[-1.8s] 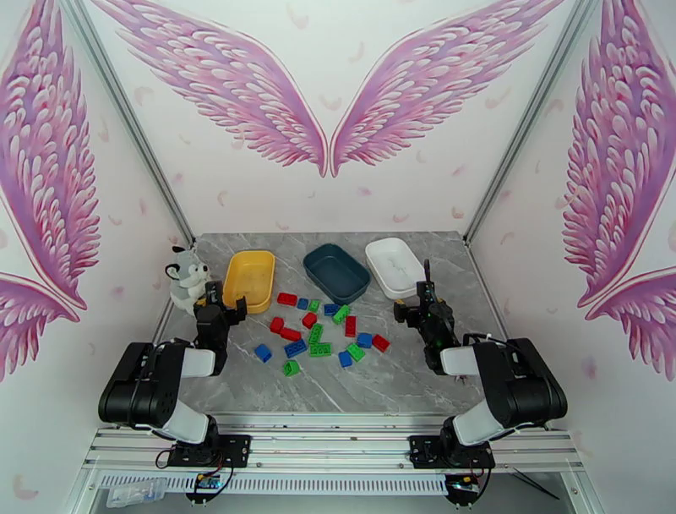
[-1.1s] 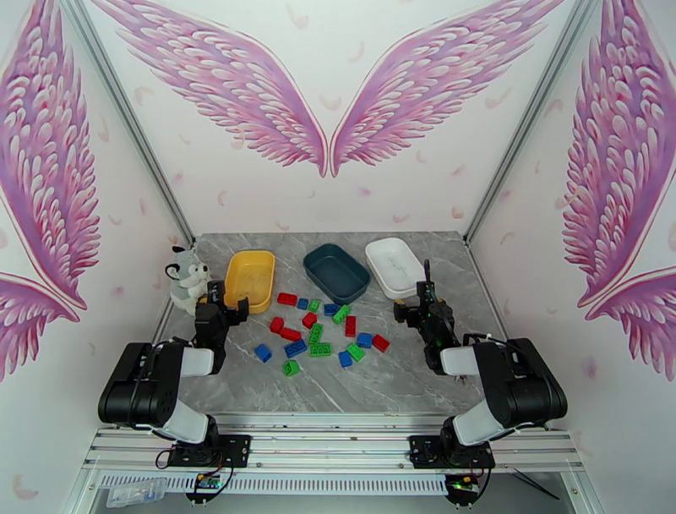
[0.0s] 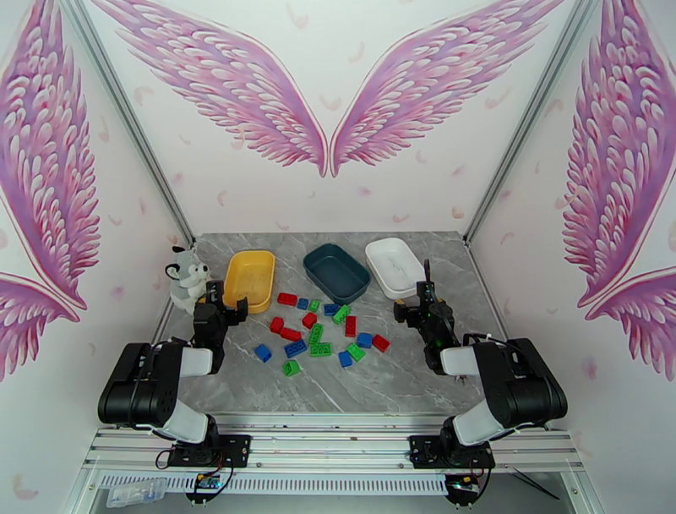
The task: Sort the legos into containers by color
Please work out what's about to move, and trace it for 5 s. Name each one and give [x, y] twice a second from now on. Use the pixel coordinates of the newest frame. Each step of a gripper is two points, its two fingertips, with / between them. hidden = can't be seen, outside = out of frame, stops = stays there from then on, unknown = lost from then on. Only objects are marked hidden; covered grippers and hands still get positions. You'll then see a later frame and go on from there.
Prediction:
left gripper: [244, 299]/[245, 316] [238, 285]/[244, 301] [239, 280]/[249, 296] [248, 289]/[258, 305] [261, 290]/[268, 307] [277, 293]/[283, 309] [271, 289]/[277, 305] [267, 290]/[273, 306] stops
right gripper: [397, 319]/[396, 304] [379, 304]/[378, 286] [372, 300]/[372, 280] [368, 310]/[370, 291] [345, 317]/[345, 298] [322, 337]/[320, 318] [312, 353]/[306, 336] [306, 363]/[299, 347] [307, 367]/[299, 351] [313, 367]/[304, 353] [320, 359]/[311, 345]

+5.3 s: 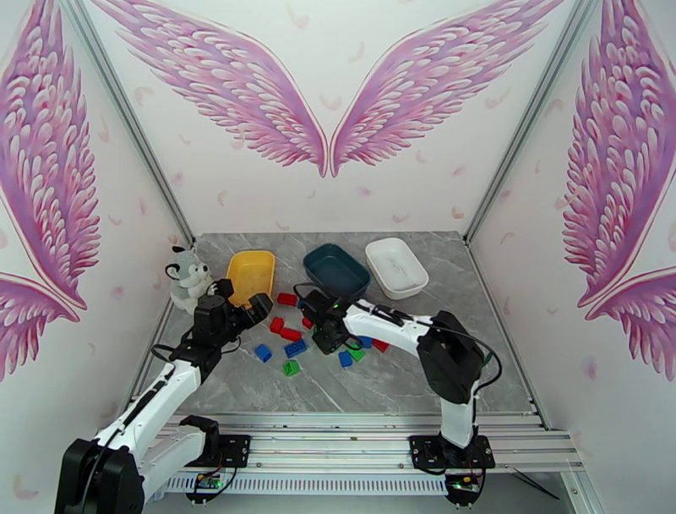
left gripper: [264, 294]/[270, 310] [298, 302]/[301, 318] [332, 310]/[331, 327] [304, 302]/[306, 318] [277, 294]/[281, 310] [248, 291]/[256, 306] [245, 292]/[253, 306] [251, 291]/[258, 306] [277, 290]/[282, 306] [308, 300]/[311, 316] [335, 309]/[334, 326]
right gripper: [324, 353]/[315, 338] [357, 315]/[351, 301] [390, 276]/[387, 263] [353, 310]/[350, 295] [317, 345]/[313, 326] [291, 391]/[282, 373] [282, 390]/[273, 373] [288, 382]/[279, 369] [305, 364]/[298, 351] [345, 316]/[343, 303] [381, 272]/[385, 257]

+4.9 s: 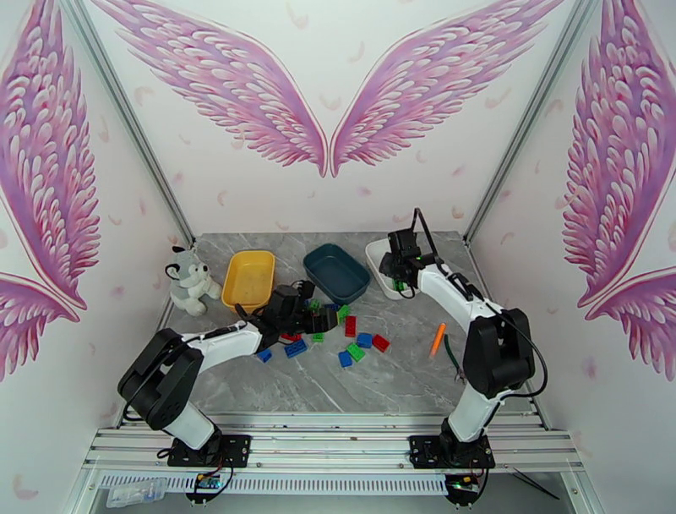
long green lego brick: [318, 332] [318, 332] [318, 332] [318, 332] [318, 332] hidden hidden hidden hidden [396, 273] hidden
left gripper: [335, 310]/[334, 327] [334, 308]/[333, 325] [317, 302]/[317, 320] [283, 295]/[285, 312] [271, 294]/[277, 310] [274, 295]/[278, 311] [287, 299]/[290, 316] [317, 306]/[317, 325] [342, 319]/[338, 337] [339, 317]/[336, 336] [320, 305]/[318, 324]
right gripper: [381, 272]/[384, 258] [381, 272]/[386, 255] [358, 285]/[361, 267] [317, 319]/[315, 300] [308, 342]/[306, 323] [306, 344]/[304, 325] [323, 332]/[319, 318] [364, 292]/[364, 277] [388, 264]/[391, 248] [380, 268]/[385, 250] [357, 281]/[359, 263]

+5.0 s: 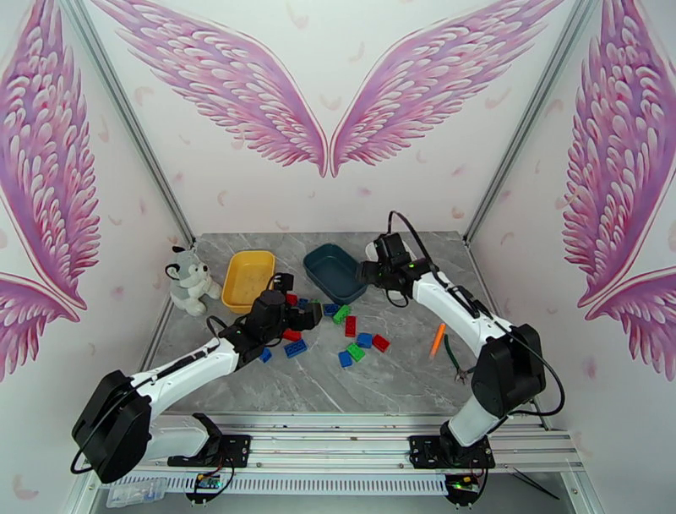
long green lego brick: [341, 314] [341, 314] hidden hidden hidden hidden [332, 330] hidden hidden [395, 271] [395, 262]
left gripper: [320, 305]/[318, 324] [298, 296]/[300, 313] [299, 297]/[301, 314] [300, 297]/[301, 314] [299, 296]/[300, 313] [298, 296]/[299, 313] [297, 295]/[299, 312] [300, 297]/[302, 314] [311, 302]/[311, 320] [324, 308]/[323, 327] [323, 308]/[322, 327]
right gripper: [357, 281]/[359, 263] [332, 315]/[330, 296] [328, 330]/[324, 312] [327, 327]/[321, 310] [324, 332]/[318, 315] [322, 338]/[315, 321] [322, 342]/[316, 326] [326, 336]/[321, 323] [342, 314]/[338, 300] [372, 278]/[373, 263] [378, 274]/[381, 256]

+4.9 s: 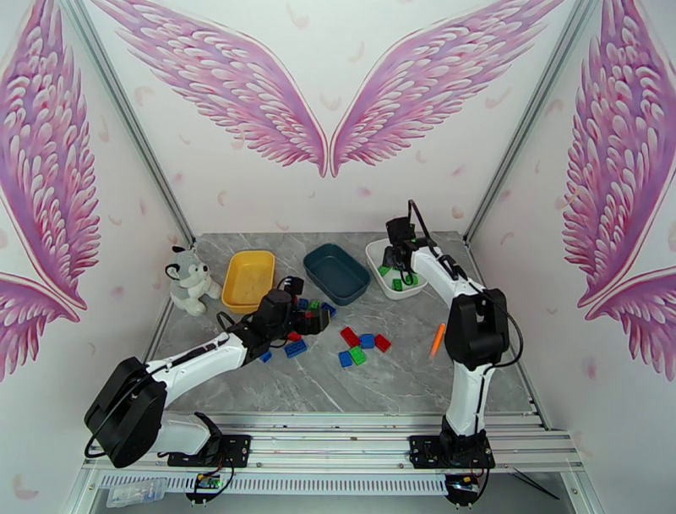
medium green lego brick: [358, 355] [358, 355] [358, 355] hidden hidden hidden hidden hidden hidden [389, 273] [388, 273]
left gripper: [327, 310]/[325, 329] [307, 299]/[307, 317] [296, 295]/[298, 312] [296, 295]/[298, 312] [296, 295]/[298, 312] [296, 295]/[298, 312] [303, 299]/[305, 315] [327, 305]/[327, 322] [321, 305]/[321, 323] [315, 306]/[314, 324] [314, 302]/[312, 321]
right gripper: [383, 265]/[388, 247] [355, 310]/[355, 291] [363, 373]/[360, 353] [356, 387]/[350, 367] [351, 376]/[344, 357] [348, 368]/[344, 354] [344, 363]/[341, 347] [362, 304]/[363, 289] [372, 280]/[377, 264] [369, 283]/[373, 265] [359, 327]/[360, 308]

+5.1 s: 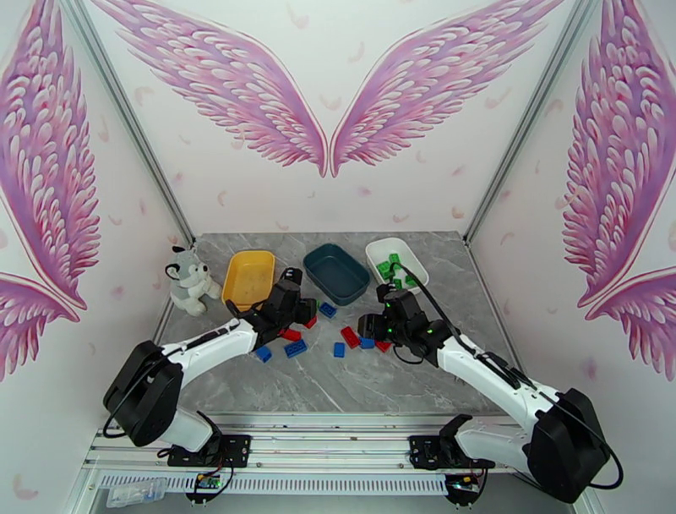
left gripper: [316, 300]/[313, 319] [326, 300]/[322, 319] [324, 301]/[321, 317] [324, 302]/[321, 316] [324, 301]/[321, 315] [326, 304]/[323, 318] [327, 304]/[323, 317] [327, 304]/[323, 316] [330, 307]/[324, 322] [332, 310]/[325, 327] [332, 311]/[325, 328]

